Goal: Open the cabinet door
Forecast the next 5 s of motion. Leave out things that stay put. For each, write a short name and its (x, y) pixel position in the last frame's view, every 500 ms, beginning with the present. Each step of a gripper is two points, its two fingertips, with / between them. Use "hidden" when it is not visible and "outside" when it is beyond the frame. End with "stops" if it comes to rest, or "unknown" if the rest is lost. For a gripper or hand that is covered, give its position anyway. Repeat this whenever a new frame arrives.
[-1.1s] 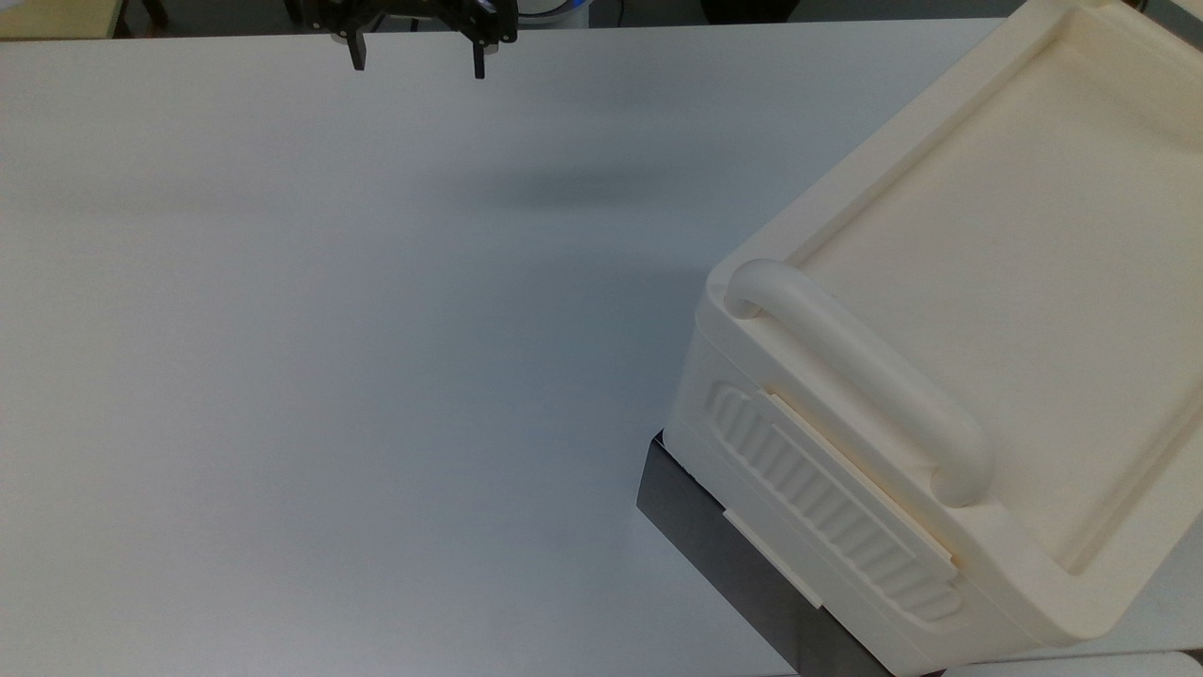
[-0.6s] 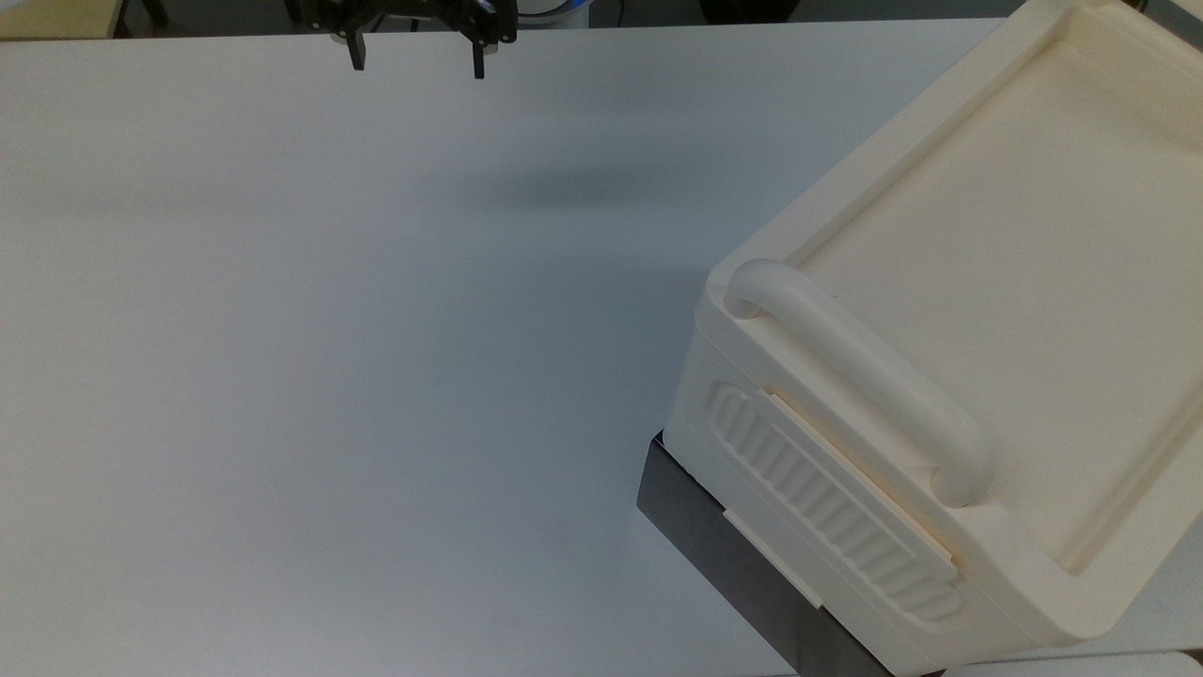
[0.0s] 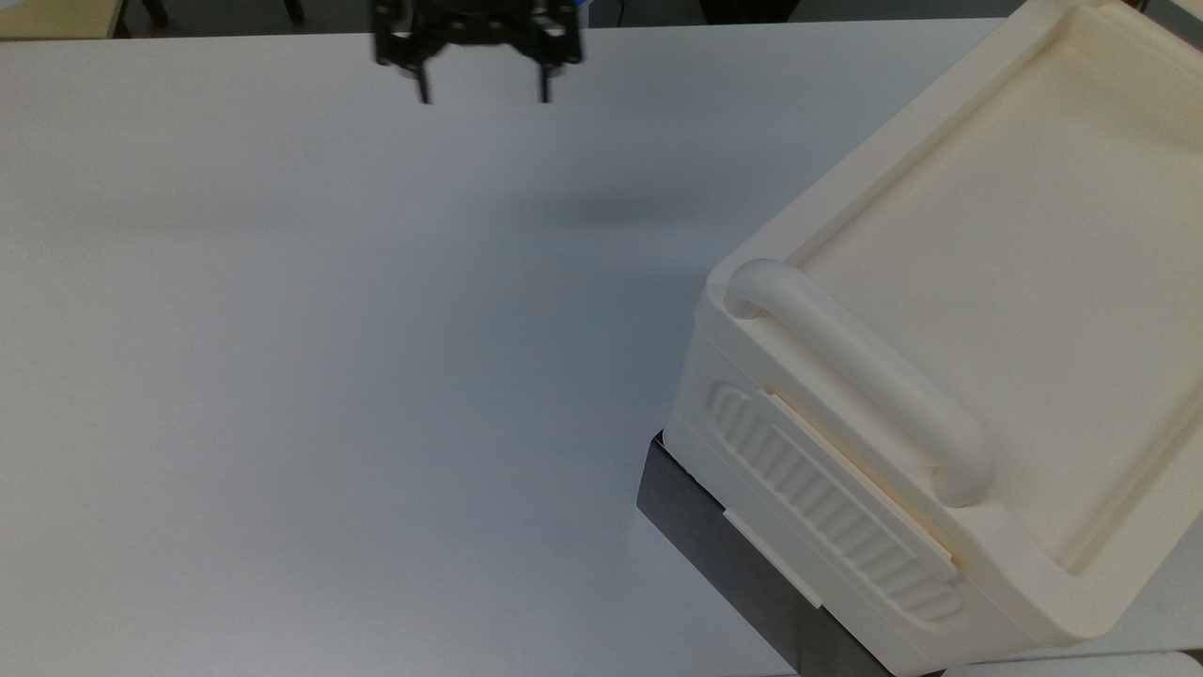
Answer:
white cabinet door with orange handle: hidden hidden hidden hidden hidden hidden hidden hidden (786, 164) (728, 164) (693, 169)
gripper: (432, 95)/(540, 94) (647, 104)/(749, 79) (831, 99)/(924, 58) (885, 112)/(971, 64) (895, 125)/(964, 79) (916, 128)/(942, 109) (921, 125)/(932, 117) (906, 118)/(917, 110) (765, 72)/(804, 50) outside outside

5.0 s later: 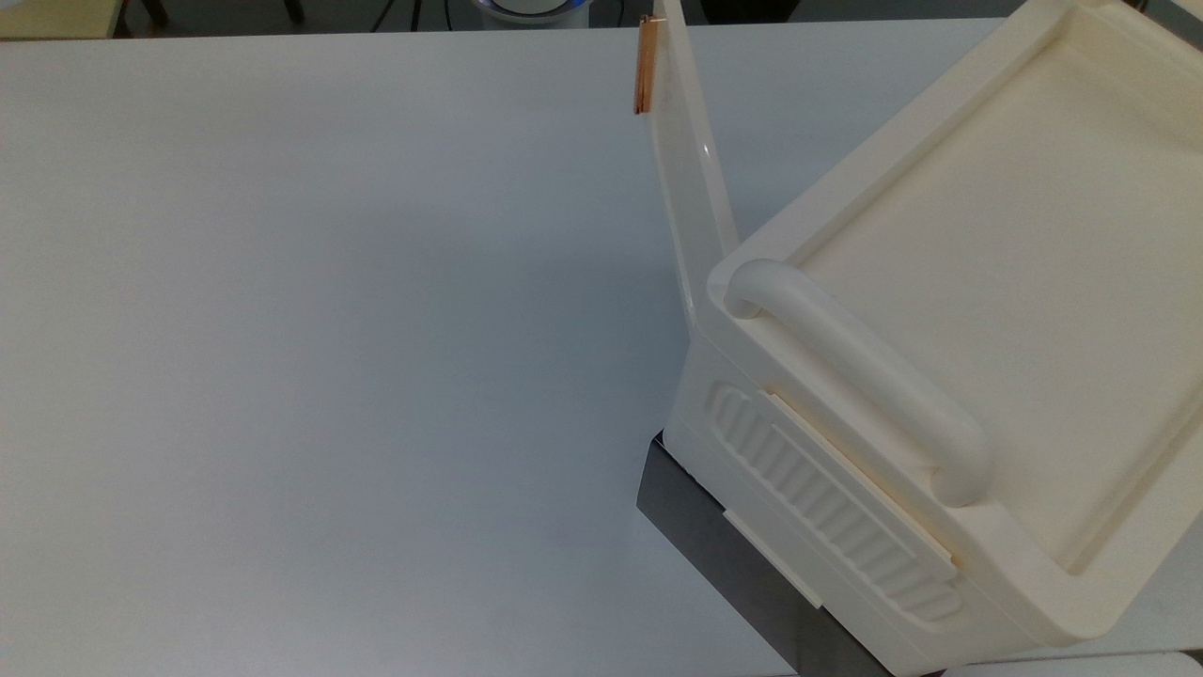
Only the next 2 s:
white cabinet door with orange handle: (694, 169) (672, 176) (579, 227) (563, 238) (590, 213)
gripper: outside outside (544, 36)/outside (445, 63)/(556, 47) (392, 64)/(504, 56)

